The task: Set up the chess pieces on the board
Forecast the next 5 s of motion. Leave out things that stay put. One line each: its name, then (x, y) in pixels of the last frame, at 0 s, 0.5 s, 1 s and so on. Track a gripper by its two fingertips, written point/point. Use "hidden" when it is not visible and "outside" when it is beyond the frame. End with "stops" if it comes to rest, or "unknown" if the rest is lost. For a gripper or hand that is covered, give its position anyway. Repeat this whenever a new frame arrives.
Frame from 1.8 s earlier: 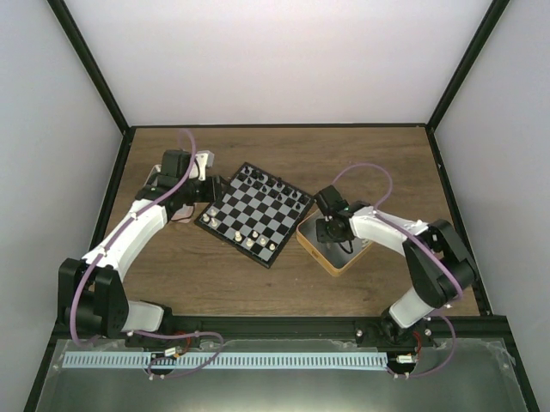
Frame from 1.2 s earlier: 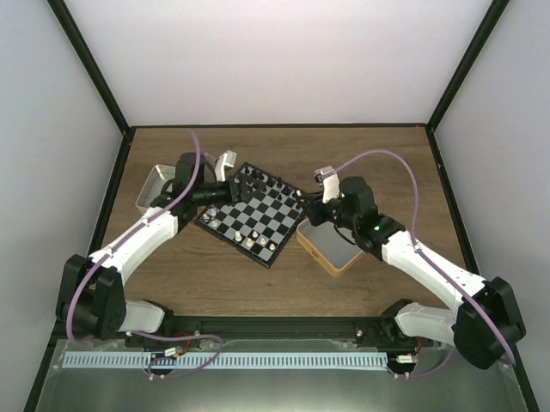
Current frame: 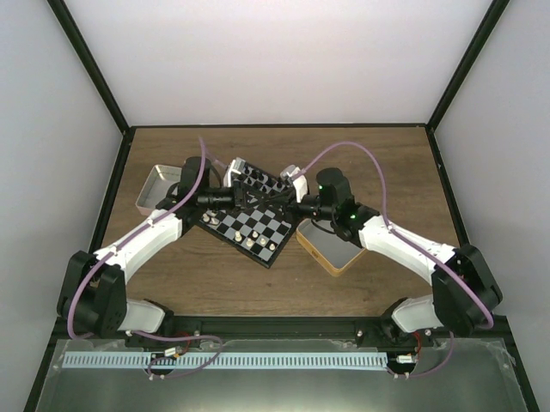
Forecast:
white chess pawn: hidden (268, 193) (267, 189) (266, 184) (266, 184) (264, 183) (256, 194) hidden hidden hidden hidden
white chess piece: hidden (270, 195) (269, 191) (269, 186) (268, 189) (278, 254) (333, 324) stops
robot's left gripper: (267, 197)/(268, 197) (267, 192)/(267, 191) (265, 179)/(265, 178) (265, 179)/(265, 178) (264, 179)/(264, 178) (264, 179)/(264, 178) (254, 190)/(254, 190) (237, 206)/(238, 206) (228, 212)/(229, 212) (223, 206)/(224, 206) (221, 208)/(222, 208)
robot's right gripper: (264, 205)/(268, 201) (267, 201)/(278, 196) (274, 189)/(276, 193) (274, 188)/(275, 193) (272, 184)/(273, 188) (271, 184)/(271, 186) (277, 200)/(282, 204) (297, 213)/(308, 217) stops

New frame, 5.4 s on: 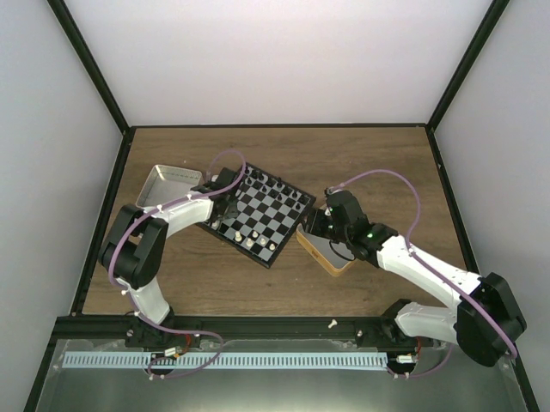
robot's left gripper: (220, 209)/(222, 209) (218, 210)/(222, 210) (219, 203)/(227, 203) (285, 234)/(301, 244) (322, 297)/(330, 308) (333, 323)/(341, 334) (330, 322)/(335, 329) (329, 322)/(333, 326) (330, 323)/(332, 327) (328, 319)/(329, 320) (300, 260)/(301, 260)
robot's right gripper: (300, 217)/(312, 220) (300, 217)/(312, 220) (305, 216)/(318, 220) (337, 209)/(350, 216) (349, 208)/(362, 217) (350, 215)/(362, 223) (352, 215)/(364, 223) (353, 215)/(365, 223) (355, 215)/(366, 222) (356, 214)/(367, 221) (340, 208)/(353, 214)

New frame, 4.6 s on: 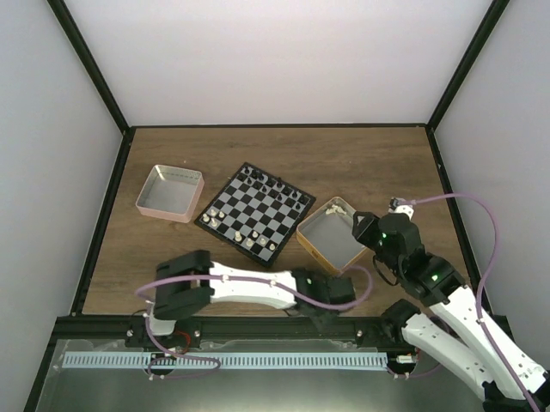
white chess piece: hidden hidden hidden hidden hidden hidden hidden (295, 211) (287, 200) (283, 196) (284, 193)
robot's left gripper: (323, 309)/(324, 310) (291, 248)/(292, 249) (295, 230)/(296, 232) (292, 229)/(293, 230) (294, 228)/(295, 229) (296, 230)/(296, 231) (290, 216)/(298, 234) (268, 198)/(287, 210) (282, 192)/(286, 189) stops
robot's right gripper: (356, 213)/(368, 221) (330, 211)/(344, 216) (299, 228)/(312, 228) (300, 223)/(310, 223) (295, 227)/(304, 227) (295, 228)/(298, 228) (295, 225)/(298, 225) (300, 207)/(303, 207) (291, 200)/(292, 198) (287, 198)/(288, 195) (289, 194)/(290, 191)

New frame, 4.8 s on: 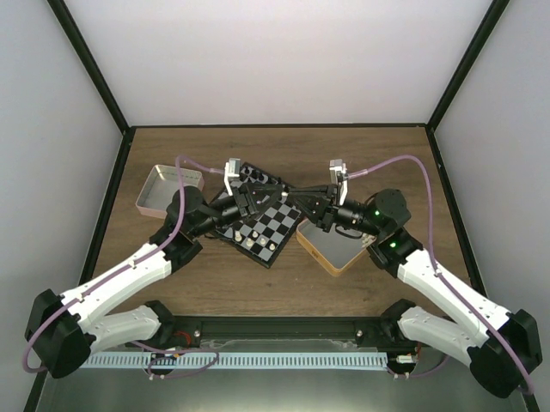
white chess piece: (284, 194) (284, 192) (284, 191) (281, 194) (263, 196) hidden hidden hidden hidden hidden hidden
robot's left gripper: (281, 192)/(282, 188) (281, 192)/(281, 189) (283, 191)/(283, 189) (283, 190)/(282, 189) (251, 194)/(252, 194) (224, 209)/(225, 208) (226, 213)/(227, 213) (228, 217)/(229, 216) (226, 219)/(234, 217) (217, 196)/(230, 194) (218, 188)/(235, 187)
robot's right gripper: (289, 195)/(290, 192) (289, 191)/(290, 188) (286, 193)/(287, 190) (285, 196)/(287, 188) (299, 191)/(311, 183) (301, 198)/(315, 196) (302, 199)/(316, 196) (302, 199)/(316, 197) (302, 200)/(316, 198) (314, 198)/(328, 203) (329, 213)/(338, 218)

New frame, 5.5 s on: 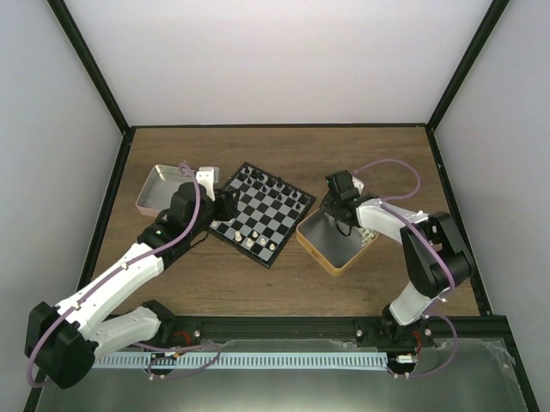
white chess piece: hidden hidden hidden hidden hidden hidden (301, 203) (289, 207) (284, 209) stops
robot's left gripper: (223, 190)/(239, 191) (225, 192)/(240, 193) (225, 193)/(241, 193) (226, 193)/(241, 194) (226, 194)/(242, 194) (230, 195)/(248, 196) (255, 202)/(270, 203) (273, 211)/(284, 211) (277, 211)/(283, 211) (280, 211)/(281, 211) (275, 212)/(276, 212)
robot's right gripper: (330, 204)/(337, 208) (332, 207)/(338, 210) (331, 213)/(341, 217) (330, 209)/(339, 212) (332, 208)/(337, 211) (333, 207)/(337, 209) (312, 196)/(315, 199) (287, 200)/(288, 204) (282, 203)/(284, 207) (282, 206)/(283, 210) (283, 203)/(290, 217)

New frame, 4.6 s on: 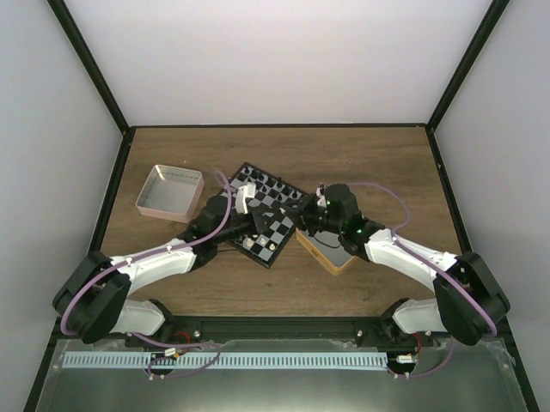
white chess piece: (283, 210) (281, 209) hidden hidden hidden hidden hidden hidden hidden (256, 248) (256, 248)
robot's left gripper: (280, 212)/(280, 212) (269, 212)/(269, 212) (223, 223)/(224, 223) (220, 230)/(221, 231) (235, 218)/(235, 218) (253, 243)/(254, 243) (256, 248)/(257, 249) (255, 248)/(256, 249) (254, 246)/(260, 250) (257, 221)/(270, 229) (238, 192)/(258, 200)
robot's right gripper: (282, 206)/(284, 210) (288, 201)/(298, 215) (309, 195)/(321, 208) (314, 200)/(327, 212) (315, 199)/(327, 212) (318, 201)/(331, 214) (319, 201)/(332, 214) (320, 201)/(332, 214) (320, 201)/(332, 214) (326, 208)/(341, 218) (338, 210)/(346, 215)

